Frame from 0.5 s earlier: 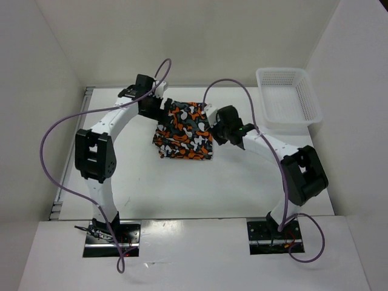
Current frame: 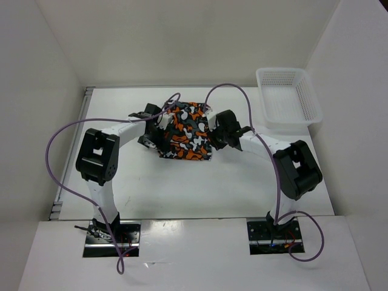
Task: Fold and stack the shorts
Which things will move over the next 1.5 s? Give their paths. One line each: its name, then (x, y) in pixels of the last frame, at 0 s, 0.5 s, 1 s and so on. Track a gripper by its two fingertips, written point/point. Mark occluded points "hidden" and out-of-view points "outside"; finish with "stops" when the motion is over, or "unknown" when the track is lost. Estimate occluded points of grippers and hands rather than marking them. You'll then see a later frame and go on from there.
robot's left gripper: (150, 147)/(165, 153) (152, 143)/(167, 149) (90, 123)/(111, 122) (72, 138)/(94, 133)
robot's right gripper: (212, 144)/(215, 141) (214, 136)/(217, 133) (260, 103)/(269, 99) (273, 117)/(284, 114)

